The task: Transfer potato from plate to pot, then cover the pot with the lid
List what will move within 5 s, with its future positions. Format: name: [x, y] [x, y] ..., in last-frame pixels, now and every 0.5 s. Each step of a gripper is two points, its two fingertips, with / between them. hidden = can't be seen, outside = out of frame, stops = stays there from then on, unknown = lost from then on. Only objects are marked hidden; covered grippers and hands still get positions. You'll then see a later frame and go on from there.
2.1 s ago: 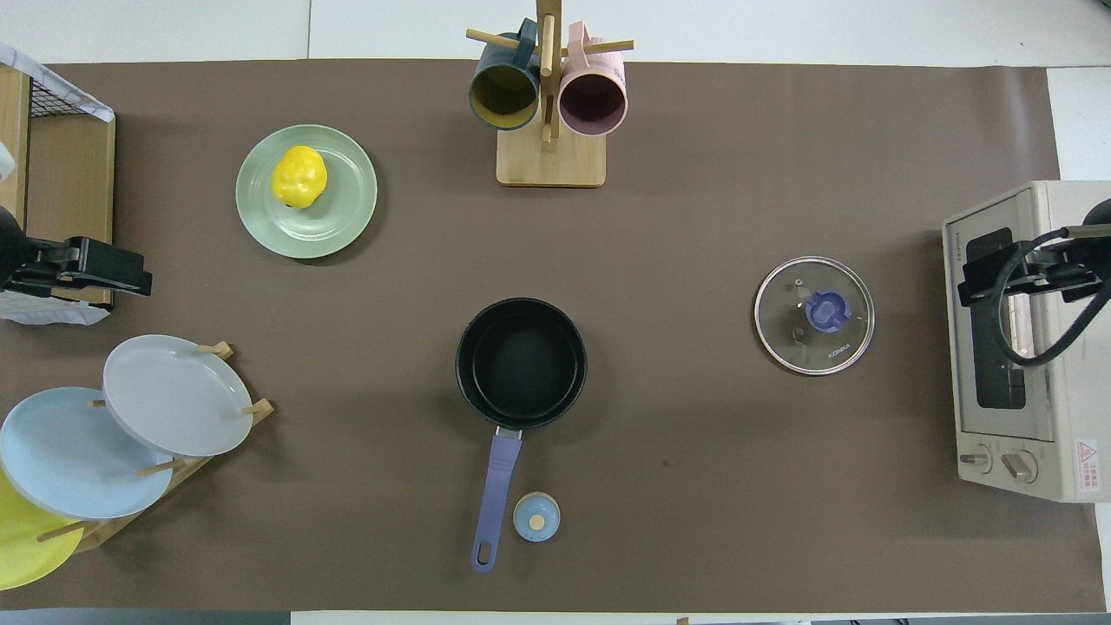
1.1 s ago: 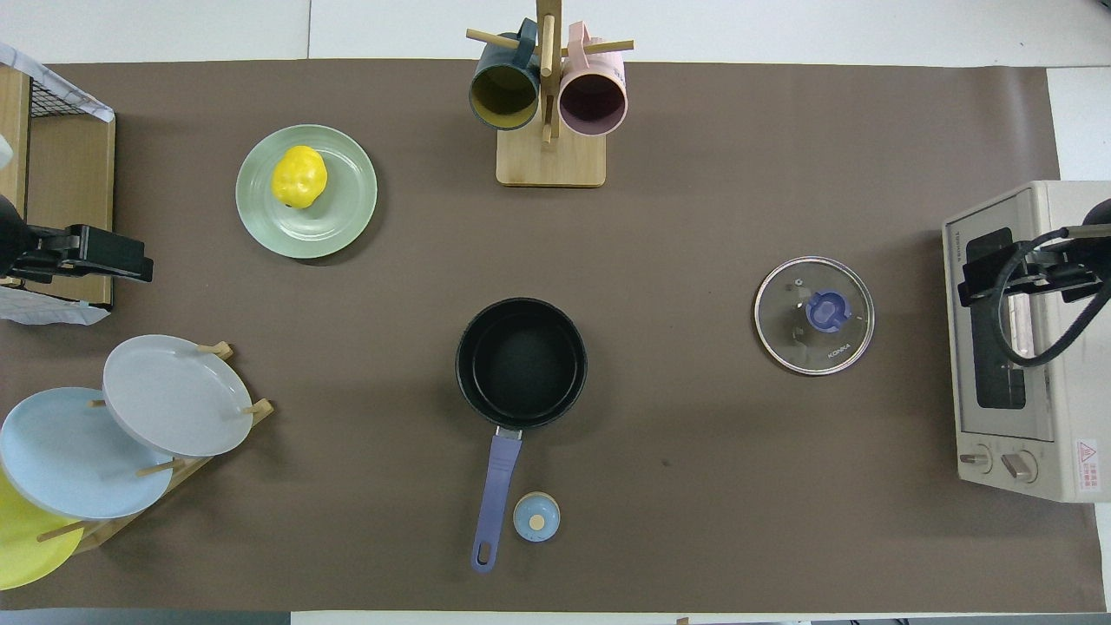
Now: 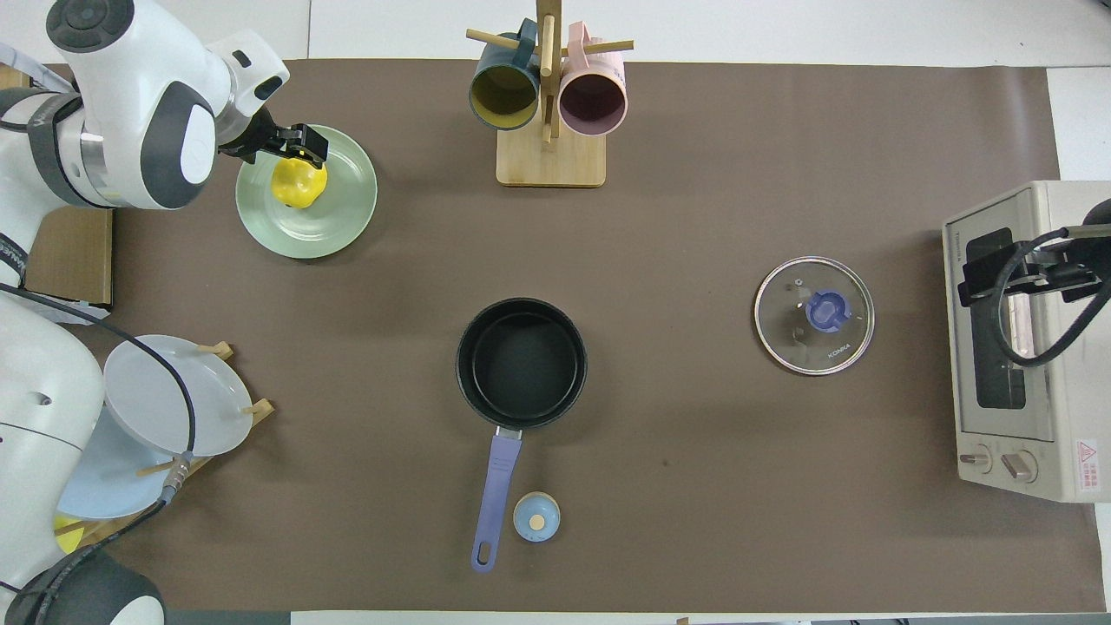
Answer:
yellow potato: [299, 177] [299, 177] [299, 177] [291, 170] [263, 181] [321, 241] [442, 306] [493, 341] [511, 355] [515, 364] hidden
robot's left gripper: [312, 161]/[249, 157] [319, 172]/[258, 167] [322, 174]/[267, 170] [309, 170]/[269, 167] [256, 149]/[205, 152] [342, 232]/[287, 240] [481, 311]/[432, 317] [520, 338]/[476, 343] [532, 341]/[490, 345] [537, 356]/[496, 359] [539, 364]/[500, 367]

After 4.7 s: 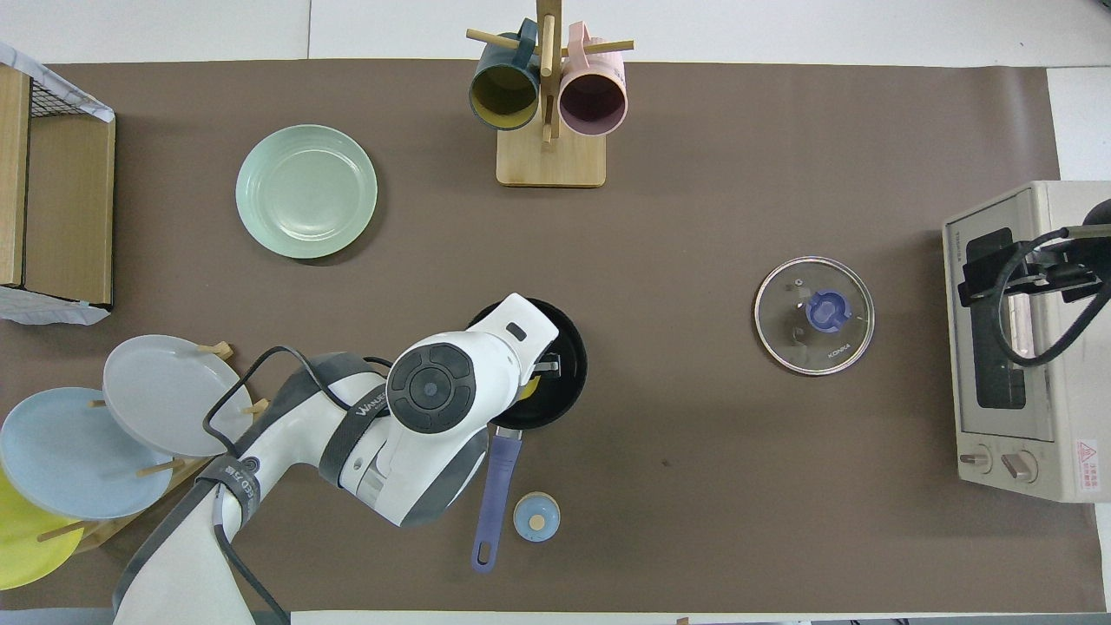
robot's left gripper: [537, 362]/[497, 365] [540, 364]/[501, 366] [545, 361]/[493, 363] [468, 299]/[391, 303] [259, 256]/[170, 256] [163, 258]/[74, 258] [155, 268]/[65, 268] [121, 297]/[22, 298] [116, 266]/[15, 268] [140, 292]/[42, 293] [139, 292]/[41, 293]

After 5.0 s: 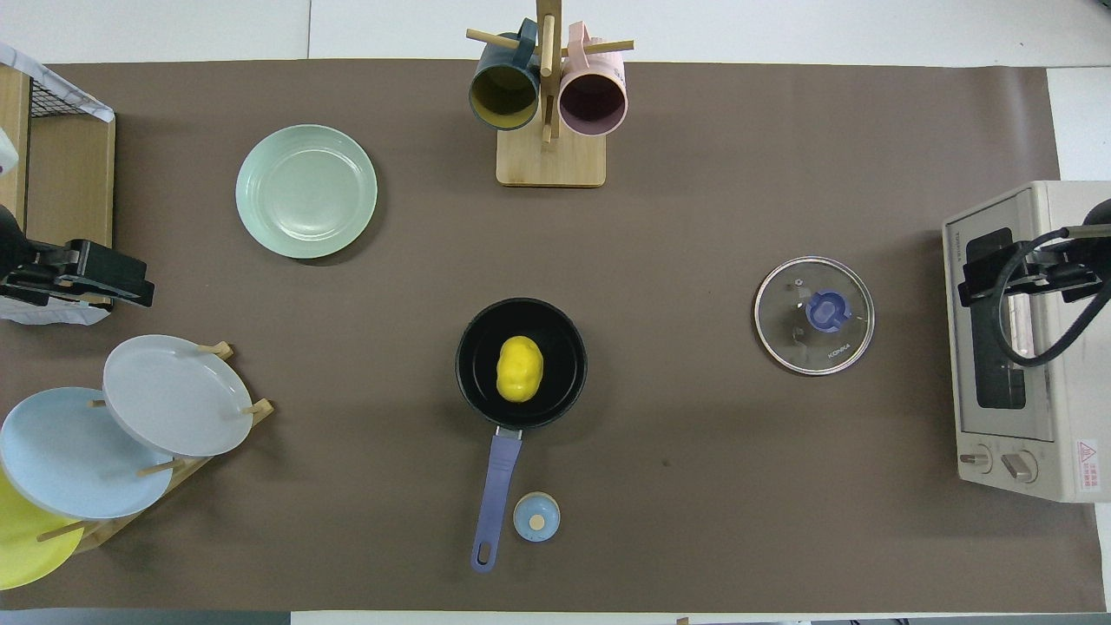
glass lid with blue knob: [814, 316] [814, 316] [814, 316] [814, 316] [814, 316] [814, 316] [814, 316] [814, 317] [802, 301] [693, 315] [573, 335]
robot's left gripper: [139, 292]/[41, 293] [137, 292]/[39, 293] [128, 294]/[29, 296] [126, 295]/[27, 297] [120, 296]/[20, 298] [103, 298]/[0, 301] [108, 295]/[6, 298] [164, 226]/[76, 230] [221, 210]/[145, 213] [193, 190]/[111, 193] [110, 239]/[8, 242]
robot's right gripper: [1065, 290]/[968, 294] [1061, 290]/[964, 295] [1052, 279]/[957, 286] [928, 254]/[850, 267] [854, 275]/[795, 297] [858, 301]/[802, 326] [857, 305]/[801, 328] [846, 306]/[803, 323] [850, 304]/[811, 320] [718, 300]/[667, 316] [585, 331]/[533, 343]

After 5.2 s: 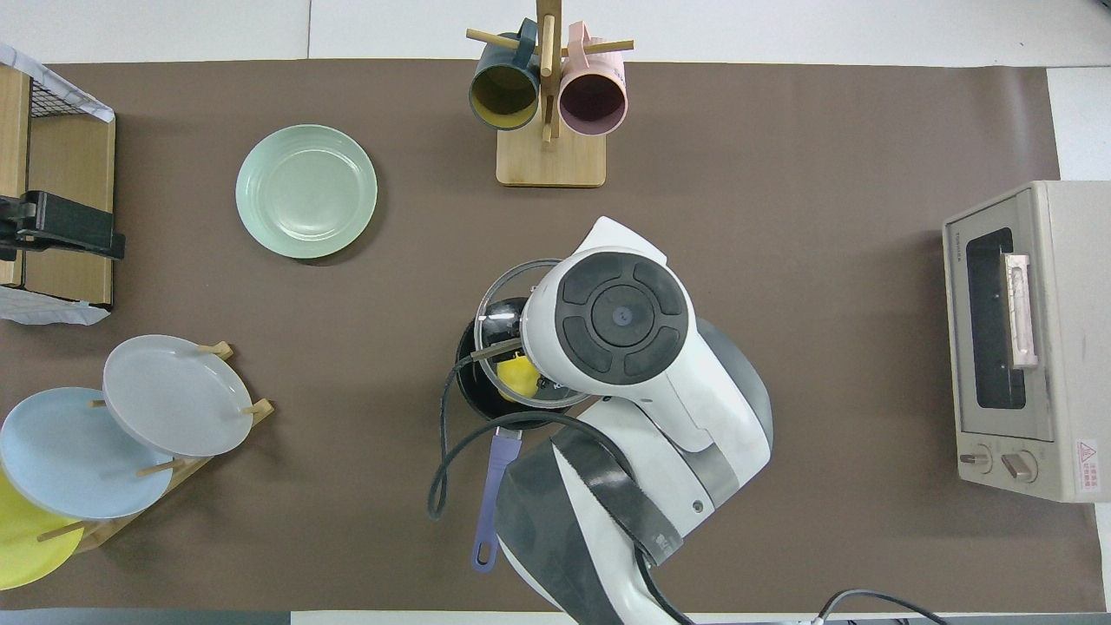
glass lid with blue knob: [549, 335] [516, 353] [521, 356] stops
robot's left gripper: [120, 262]/[21, 265] [135, 281]/[39, 284] [127, 280]/[30, 283] [118, 283]/[19, 286] [131, 272]/[35, 276] [119, 271]/[22, 276] [117, 271]/[19, 276] [105, 283]/[4, 287] [110, 289]/[10, 293] [106, 291]/[6, 295] [100, 294]/outside
robot's right gripper: [564, 332]/[513, 346] [541, 347]/[492, 362] [545, 346]/[499, 361] [547, 350]/[501, 365] [540, 359]/[494, 373] [543, 362]/[497, 375] [556, 349]/[487, 368] [689, 264]/[605, 274] [926, 264]/[829, 271] [1009, 294]/[912, 298] [1023, 300]/[927, 306]

